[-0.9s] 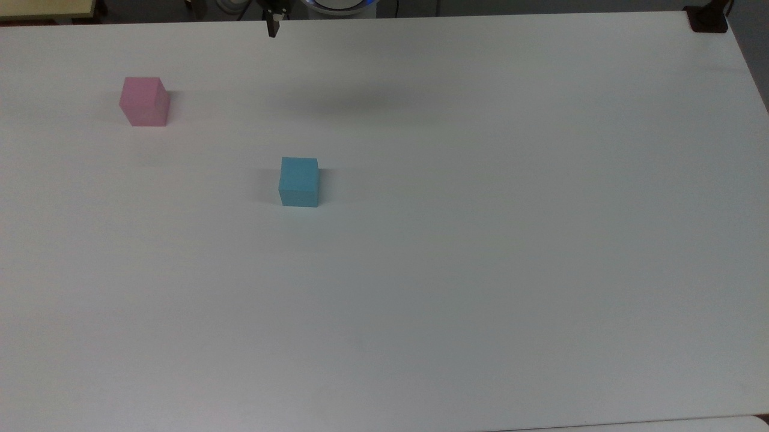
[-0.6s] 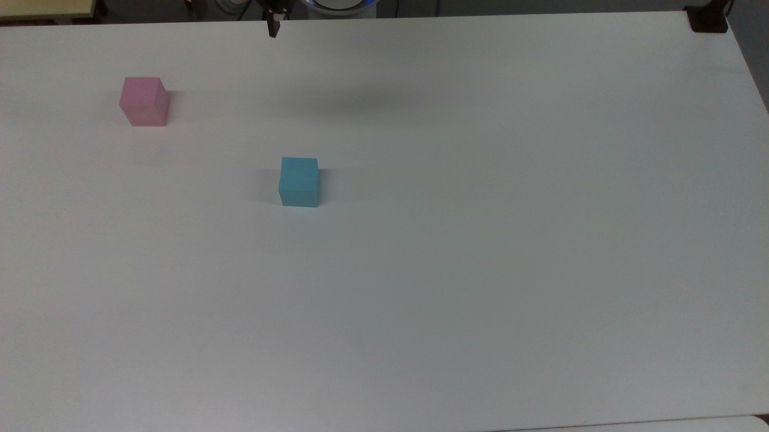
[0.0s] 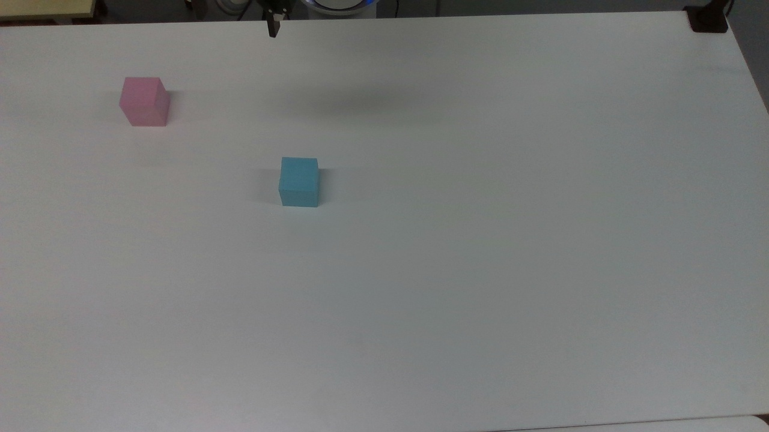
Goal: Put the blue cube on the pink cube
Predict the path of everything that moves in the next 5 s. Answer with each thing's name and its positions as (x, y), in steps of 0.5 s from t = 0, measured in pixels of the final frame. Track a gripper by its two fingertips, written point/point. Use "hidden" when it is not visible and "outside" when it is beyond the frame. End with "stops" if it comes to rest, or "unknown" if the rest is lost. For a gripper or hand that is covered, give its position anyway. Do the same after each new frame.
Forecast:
blue cube: (299, 181) (299, 181) (299, 181) (299, 181) (299, 181) (299, 181) (299, 183) (259, 129) (197, 76) (161, 72) (132, 70)
black robot gripper: (199, 20)/(273, 36) (199, 20)/(273, 36) (200, 21)/(273, 36) (209, 44)/(283, 53) (260, 121)/(324, 127) (273, 164)/(329, 174) (281, 175)/(318, 181) (240, 117)/(280, 129) (175, 61)/(218, 74) (139, 58)/(181, 69) (109, 56)/(151, 67)

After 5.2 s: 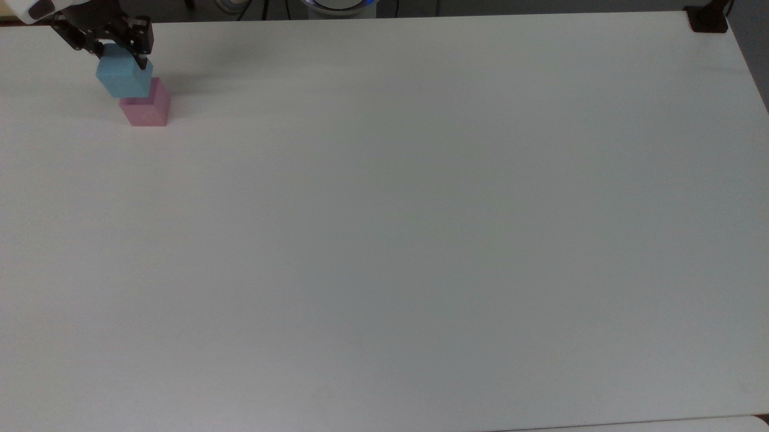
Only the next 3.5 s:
black robot gripper: (101, 58)/(143, 68) (106, 65)/(147, 74) (99, 68)/(153, 72) (82, 23)/(141, 27) outside outside (191, 13)/(265, 28) (193, 16)/(267, 30)

